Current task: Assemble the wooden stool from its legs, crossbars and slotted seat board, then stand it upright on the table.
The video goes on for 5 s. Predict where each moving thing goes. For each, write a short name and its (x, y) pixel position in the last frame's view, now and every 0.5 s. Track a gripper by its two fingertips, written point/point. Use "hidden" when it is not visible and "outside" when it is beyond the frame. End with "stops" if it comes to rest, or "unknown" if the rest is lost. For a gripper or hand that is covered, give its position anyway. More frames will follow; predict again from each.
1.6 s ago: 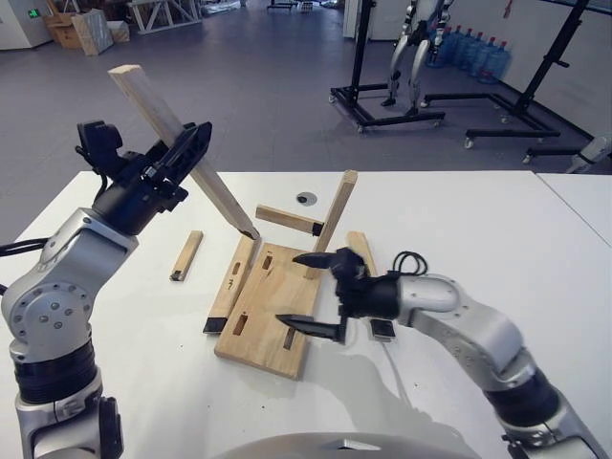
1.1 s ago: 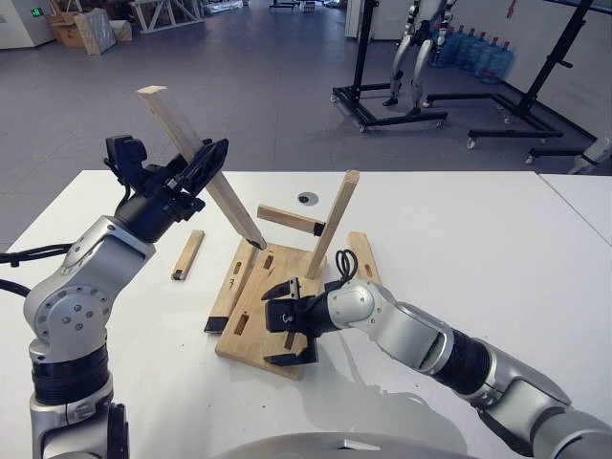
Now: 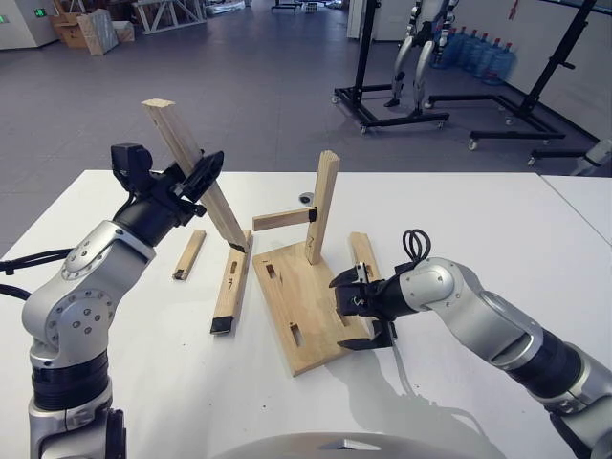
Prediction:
wooden stool leg: (199, 178) (211, 191) (224, 204) (233, 211) (239, 217) (238, 218) (234, 217) (240, 218) stops
left gripper: (223, 152)/(203, 150) (230, 165)/(215, 163) (237, 179)/(228, 175) (247, 188)/(239, 183) (254, 194)/(247, 188) (252, 195)/(245, 189) (247, 196)/(240, 190) (253, 197)/(246, 190) (256, 199)/(250, 192) stops
right gripper: (337, 343)/(329, 286) (341, 316)/(344, 264) (346, 288)/(360, 243) (342, 290)/(355, 245) (338, 292)/(351, 246) (336, 293)/(349, 247) (335, 293)/(348, 247) (334, 293)/(346, 248) (332, 294)/(344, 247) stops

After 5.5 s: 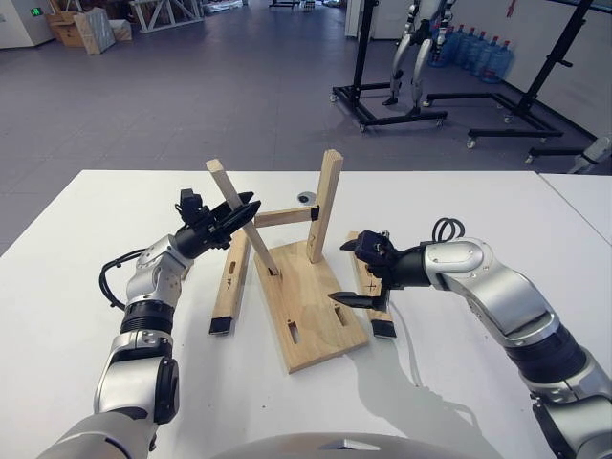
wooden stool leg: (245, 219) (244, 219) (244, 220) (243, 221) (244, 221) (246, 223) (249, 225) (252, 226) (255, 225) (257, 226) (261, 228)
short wooden crossbar: (286, 217) (286, 217) (286, 217) (286, 217) (286, 217) (287, 217) (286, 218) (288, 218) (291, 218) (293, 222) (297, 223)
left gripper: (260, 202)/(253, 193) (260, 203)/(253, 194) (260, 204)/(253, 195) (261, 206)/(254, 196) (263, 210)/(257, 199) (266, 214)/(259, 202) (269, 217)/(262, 204) (273, 217)/(266, 206) (275, 217)/(269, 206) (277, 219)/(271, 208) (283, 224)/(275, 211)
right gripper: (328, 296)/(339, 249) (327, 296)/(339, 249) (325, 297)/(338, 250) (325, 297)/(338, 250) (325, 297)/(338, 250) (322, 276)/(337, 226) (316, 226)/(337, 168) (286, 112)/(330, 37) (272, 185)/(297, 129) (281, 210)/(301, 162) (282, 211)/(303, 164)

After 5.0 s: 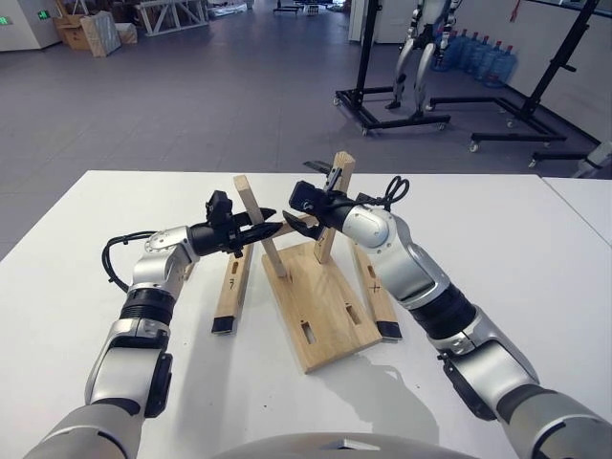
wooden stool leg: (261, 228) (265, 227) stops
wooden leg marked 2: (334, 208) (338, 208) (341, 208) stops
short wooden crossbar: (297, 223) (301, 224) (304, 223) stops
left gripper: (283, 224)/(275, 211) (286, 225)/(279, 211) (289, 224)/(282, 210) (290, 224)/(283, 210) (291, 224)/(284, 210) (293, 228)/(285, 214) (295, 236)/(284, 217) (275, 238)/(256, 212) (180, 243)/(141, 240) (192, 254)/(160, 253) (194, 261)/(172, 260)
right gripper: (282, 211)/(303, 164) (287, 209)/(310, 163) (290, 207)/(313, 158) (290, 185)/(317, 134) (290, 164)/(322, 111) (290, 157)/(325, 104) (291, 167)/(324, 118) (294, 170)/(328, 121) (317, 152)/(368, 113) (311, 151)/(360, 112) (305, 152)/(351, 112)

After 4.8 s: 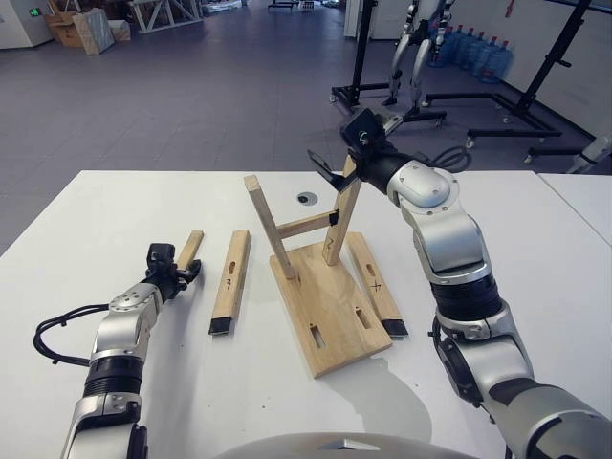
short wooden crossbar: (188, 254) (183, 253) (160, 137) (215, 87) (249, 80) (262, 82) (265, 78) (268, 77) (270, 78) (353, 35) (423, 91)
left gripper: (199, 261)/(172, 260) (185, 261)/(171, 259) (167, 146)/(144, 146) (219, 104)/(195, 96) (252, 98)/(229, 89) (266, 99)/(243, 90) (267, 99)/(244, 90) (268, 100)/(245, 91) (270, 100)/(247, 92) (231, 65)/(204, 60) (155, 44)/(135, 49)
right gripper: (308, 150)/(355, 112) (301, 154)/(345, 113) (321, 120)/(368, 89) (310, 92)/(317, 31) (276, 75)/(262, 6) (260, 63)/(243, 0) (260, 56)/(250, 16) (263, 56)/(256, 34) (268, 57)/(261, 46) outside outside

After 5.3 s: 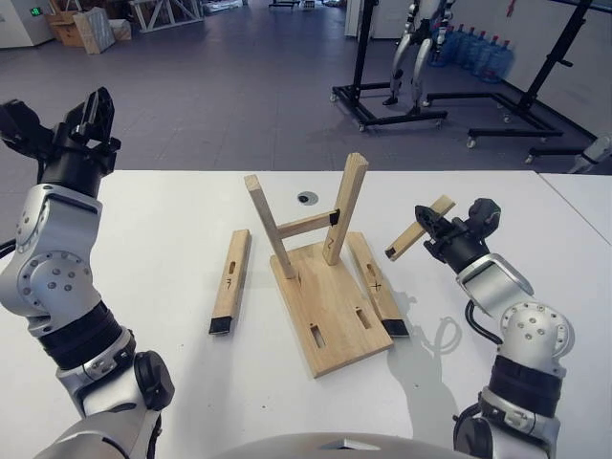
short wooden crossbar: (420, 228) (403, 232) (398, 237) (393, 242) (394, 246) (396, 244) (398, 244) (397, 244) (397, 244) (395, 242) (389, 244)
wooden leg marked 4: (375, 283) (375, 283) (377, 282) (379, 281) (387, 280) (391, 279) (391, 279) (391, 279) (391, 279) (391, 279) (383, 280)
left gripper: (103, 88)/(94, 95) (128, 106)/(113, 117) (135, 109)/(118, 119) (142, 111)/(122, 122) (145, 112)/(125, 122) (150, 114)/(130, 123) (152, 113)/(131, 121) (156, 115)/(135, 123) (160, 119)/(139, 126) (164, 123)/(142, 131) (191, 218)/(174, 221)
right gripper: (416, 208)/(427, 215) (400, 212)/(411, 220) (394, 218)/(407, 224) (388, 223)/(403, 229) (382, 239)/(403, 243) (386, 240)/(409, 239) (413, 123)/(440, 124) (408, 125)/(433, 130) (399, 164)/(415, 172) (425, 117)/(440, 119) (393, 283)/(418, 279)

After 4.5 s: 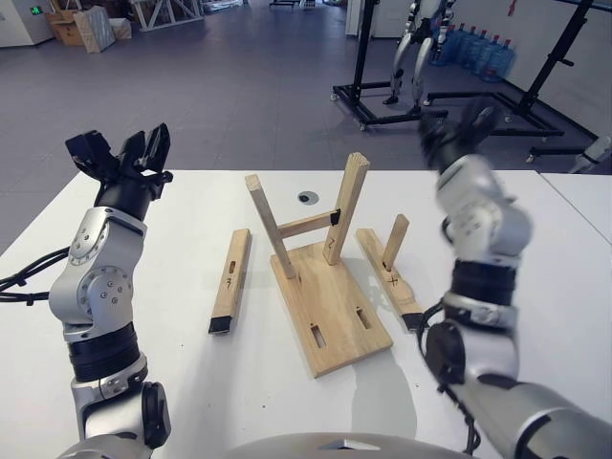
short wooden crossbar: (395, 242) (389, 244) (386, 244) (384, 244) (390, 243) (436, 195) (549, 26) (421, 36) (384, 53) (383, 95) (378, 111)
wooden leg marked 4: (391, 279) (383, 280) (382, 280) (382, 280) (387, 280) (420, 232) (480, 65) (337, 92) (300, 111) (299, 140) (297, 154)
left gripper: (164, 123)/(142, 131) (191, 218)/(174, 221) (201, 240)/(184, 243) (206, 244)/(188, 248) (214, 244)/(196, 247) (212, 221)/(199, 225) (137, 73)/(161, 98) (263, 79)/(283, 113) (287, 105)/(296, 134) (281, 69)/(284, 116) (284, 73)/(286, 116)
right gripper: (425, 117)/(440, 119) (393, 283)/(418, 279) (382, 305)/(410, 302) (376, 291)/(405, 290) (380, 291)/(404, 291) (416, 250)/(438, 250) (493, 117)/(516, 117) (382, 163)/(399, 152) (346, 178)/(363, 168) (333, 204)/(346, 191) (328, 216)/(341, 203)

